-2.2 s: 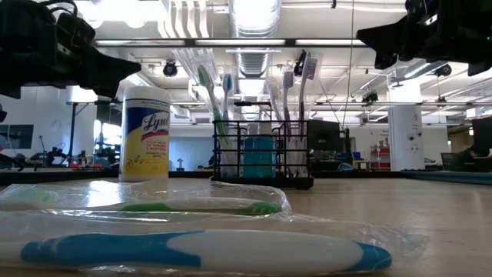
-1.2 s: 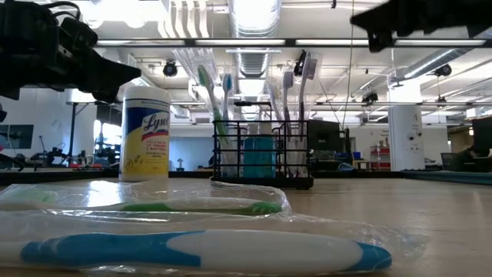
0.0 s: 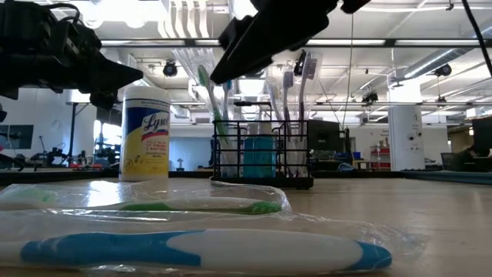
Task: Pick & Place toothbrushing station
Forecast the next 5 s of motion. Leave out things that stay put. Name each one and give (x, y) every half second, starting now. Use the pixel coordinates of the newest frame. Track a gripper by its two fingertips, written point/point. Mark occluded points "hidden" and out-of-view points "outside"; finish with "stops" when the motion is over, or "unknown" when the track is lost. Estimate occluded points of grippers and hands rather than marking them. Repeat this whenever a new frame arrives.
wrapped green and white toothbrush: (143, 204) (143, 204) (154, 203) (147, 185) (240, 39) (288, 4) (319, 4) (345, 5) stops
robot's left gripper: (142, 81)/(142, 81) (141, 86)/(141, 86) (142, 87)/(141, 86) (142, 87)/(141, 86) (142, 85)/(141, 85) (142, 77)/(141, 77) (140, 67)/(140, 67) (140, 66)/(139, 66) outside outside outside
robot's right gripper: (233, 62)/(216, 77) (240, 179)/(217, 185) (248, 201)/(228, 205) (234, 188)/(233, 189) (233, 3)/(233, 3) outside outside (352, 5)/(352, 5) (352, 4)/(352, 4) outside (349, 3)/(349, 3)

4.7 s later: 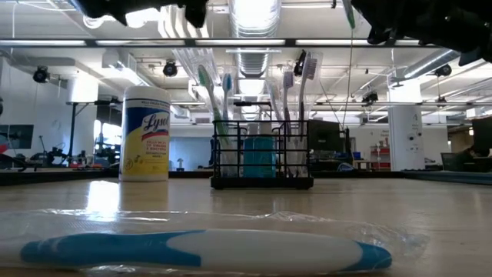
wrapped green and white toothbrush: (347, 5) (345, 5) (341, 5) (336, 6) (330, 8) (329, 7) (284, 3) (206, 10) (128, 17) (119, 21) (109, 25)
robot's left gripper: outside outside outside outside outside outside outside outside outside (124, 14)/(122, 13) (124, 26)/(122, 25)
robot's right gripper: outside (349, 3)/(349, 3) (347, 6)/(347, 6) (340, 12)/(340, 12) (336, 14)/(336, 14) (336, 16)/(336, 16) (338, 25)/(338, 25) (356, 23)/(356, 23) (366, 13)/(366, 14) stops

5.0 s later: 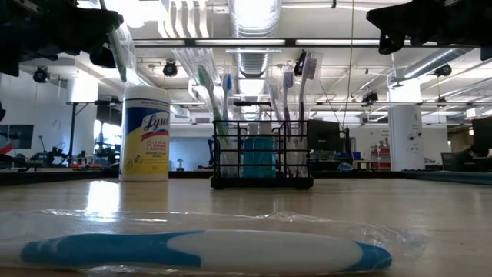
wrapped green and white toothbrush: (109, 25) (111, 21) (132, 16) (153, 12) (178, 20) (204, 32) (231, 52) (231, 28) (182, 11) (168, 36) (186, 45)
robot's left gripper: (124, 26)/(122, 25) (126, 23)/(124, 22) (130, 5)/(128, 3) outside outside (210, 12)/(210, 11) (239, 51)/(239, 50) (236, 14)/(236, 13) outside (174, 28)/(175, 27) (195, 30)/(196, 29)

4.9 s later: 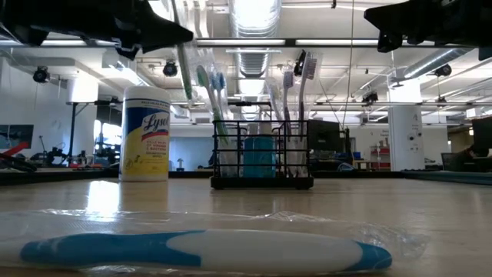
wrapped green and white toothbrush: (180, 42) (209, 55) (223, 73) (228, 97) (227, 106) (224, 112) (221, 116) stops
robot's left gripper: (188, 33)/(189, 32) (217, 47)/(217, 47) (230, 71)/(231, 71) (235, 93)/(235, 94) (234, 110)/(235, 110) (233, 110)/(238, 110) (226, 76)/(235, 72) (203, 12)/(204, 2) (144, 10)/(144, 10) (118, 35)/(118, 35) (110, 50)/(110, 49)
robot's right gripper: (364, 13)/(364, 13) (364, 13)/(364, 13) (364, 14)/(364, 14) (364, 13)/(364, 13) (363, 16)/(362, 16) (363, 16)/(362, 16) (363, 16)/(362, 16) (363, 16)/(363, 16) (363, 16)/(363, 16) (362, 18)/(362, 18) (350, 37)/(350, 37)

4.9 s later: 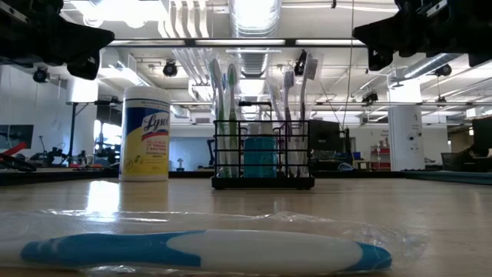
robot's left gripper: (112, 43)/(112, 43) (107, 54)/(107, 53) (111, 49)/(111, 49) (111, 46)/(111, 45) (111, 43)/(110, 42) (111, 39)/(110, 38) (111, 45)/(110, 44) (111, 48)/(110, 47) (110, 56)/(109, 54) (110, 60)/(109, 59) (110, 62)/(109, 61)
robot's right gripper: (352, 32)/(352, 32) (342, 38)/(342, 38) outside outside outside (127, 160)/(160, 165) (97, 240)/(132, 221) (115, 248)/(118, 245) (131, 12)/(131, 13) outside outside

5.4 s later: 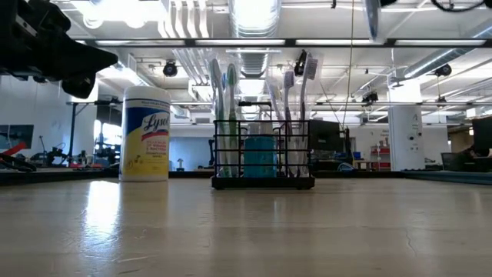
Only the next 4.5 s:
wrapped blue and white toothbrush: (371, 8) (382, 23) (380, 31) (373, 30) (351, 38) (318, 55) (287, 77) (286, 91) (285, 104) (285, 114)
robot's left gripper: (114, 64)/(114, 63) (116, 64)/(116, 63) (117, 65)/(116, 64) (110, 55)/(110, 54) stops
robot's right gripper: outside (381, 11)/(380, 11) (377, 32)/(376, 32) (370, 33)/(369, 33) (348, 7)/(348, 7) (301, 22)/(301, 23) (282, 65)/(282, 65) (281, 79)/(281, 79) (283, 95)/(283, 95) (284, 98)/(283, 101)

